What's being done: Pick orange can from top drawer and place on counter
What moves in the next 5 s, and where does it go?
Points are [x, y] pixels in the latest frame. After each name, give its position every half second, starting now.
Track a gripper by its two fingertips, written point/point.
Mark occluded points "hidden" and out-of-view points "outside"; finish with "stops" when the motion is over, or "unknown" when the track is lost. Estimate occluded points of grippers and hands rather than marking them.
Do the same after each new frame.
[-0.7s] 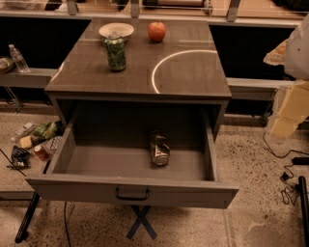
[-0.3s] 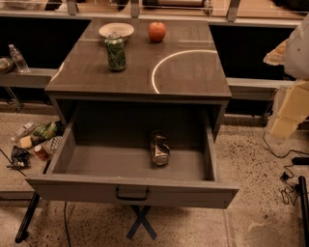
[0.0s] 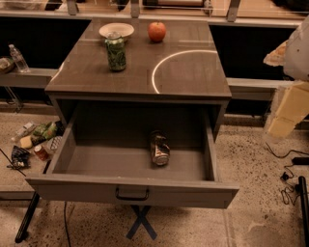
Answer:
robot gripper: [272, 139]/[265, 60] [236, 144]/[245, 81] [200, 145]/[224, 97] [172, 144]/[207, 108] [159, 140]/[200, 112] [155, 141]/[196, 117] [148, 141]/[194, 127] [140, 141]/[191, 136] [131, 142]/[180, 138] [136, 146]/[172, 141] [144, 147]/[169, 142]

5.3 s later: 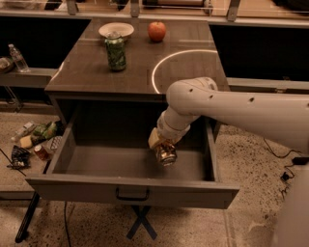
orange can: [164, 148] [182, 136] [198, 114] [200, 103] [202, 93] [189, 78] [174, 67] [163, 64] [155, 61] [154, 65] [154, 67]
robot gripper: [151, 145]/[176, 140] [166, 134]/[191, 127] [180, 112]/[203, 103] [181, 102]/[206, 90] [183, 92]/[209, 78] [171, 75]/[196, 63] [158, 62]/[182, 53] [148, 58]/[172, 50] [142, 55]/[167, 48] [130, 63]/[175, 52] [126, 67]/[182, 54]

